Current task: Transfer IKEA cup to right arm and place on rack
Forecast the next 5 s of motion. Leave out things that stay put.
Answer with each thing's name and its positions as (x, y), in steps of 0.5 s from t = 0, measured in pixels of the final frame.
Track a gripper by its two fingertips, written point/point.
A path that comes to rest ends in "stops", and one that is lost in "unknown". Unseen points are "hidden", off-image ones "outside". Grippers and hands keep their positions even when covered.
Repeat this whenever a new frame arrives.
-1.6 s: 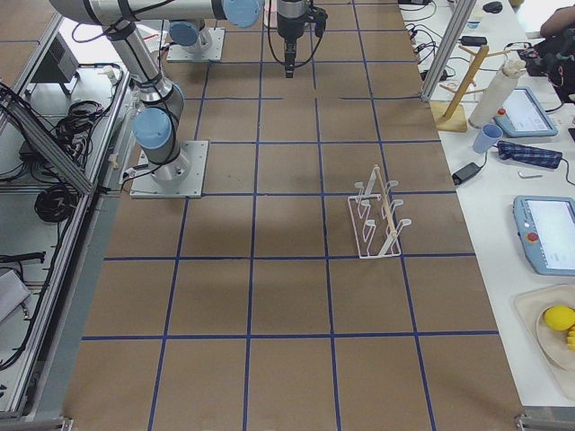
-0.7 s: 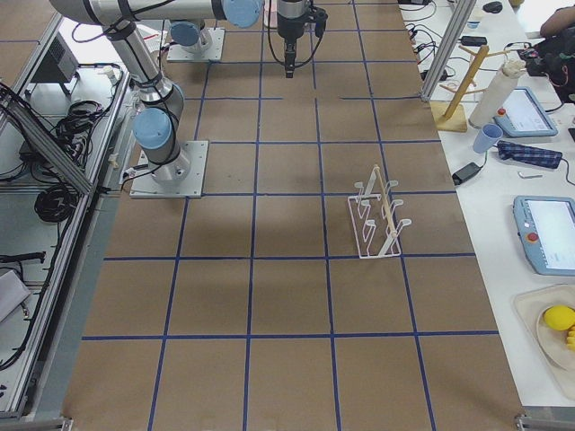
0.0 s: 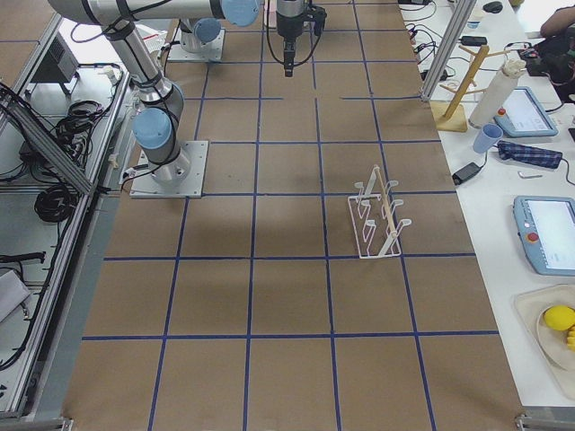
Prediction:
robot's right gripper: (290, 58)/(289, 76) (291, 53)/(289, 73) (293, 28)/(291, 52) outside/(294, 19) outside/(299, 7) outside stops

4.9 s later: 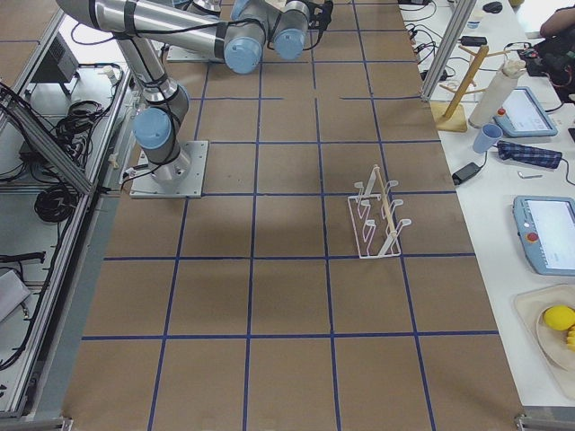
robot's right gripper: outside outside outside/(307, 4) outside/(310, 6) outside/(308, 8) outside/(302, 6) outside/(300, 4) outside outside stops

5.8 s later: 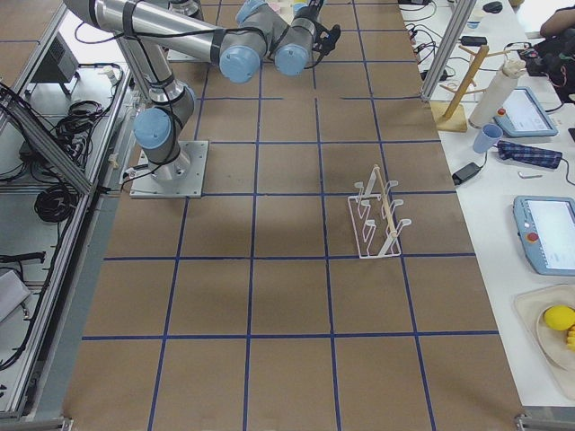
light blue cup: hidden hidden hidden (297, 93) (312, 112) (329, 137) (340, 155) (350, 173) (355, 178) stops
robot's left gripper: outside (309, 7)/outside (310, 19)/(312, 17) outside/(316, 4) outside outside outside stops
robot's right gripper: outside/(313, 8) (311, 12)/(303, 32) (297, 48)/(294, 68) (296, 69)/(299, 87) (314, 93)/(319, 109) (337, 128)/(344, 144) (346, 151)/(354, 167) (351, 162)/(359, 178) (355, 165)/(363, 182) (358, 162)/(365, 178) (361, 165)/(368, 181)

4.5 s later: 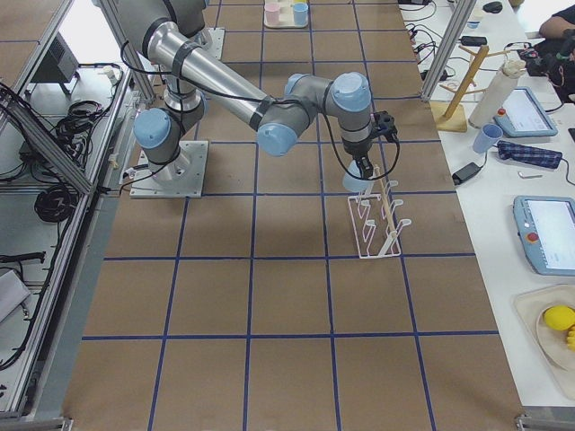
light blue cup: (357, 177) (358, 181) (359, 185) (358, 190) stops
robot's right gripper: (358, 162)/(365, 178) (361, 165)/(368, 181) (360, 171)/(367, 187) (360, 175)/(366, 191) (359, 177)/(366, 193) (358, 172)/(367, 195) (347, 151)/(354, 176) (324, 109)/(325, 132) (314, 71)/(313, 91) (300, 59)/(298, 78) (282, 58)/(279, 77)

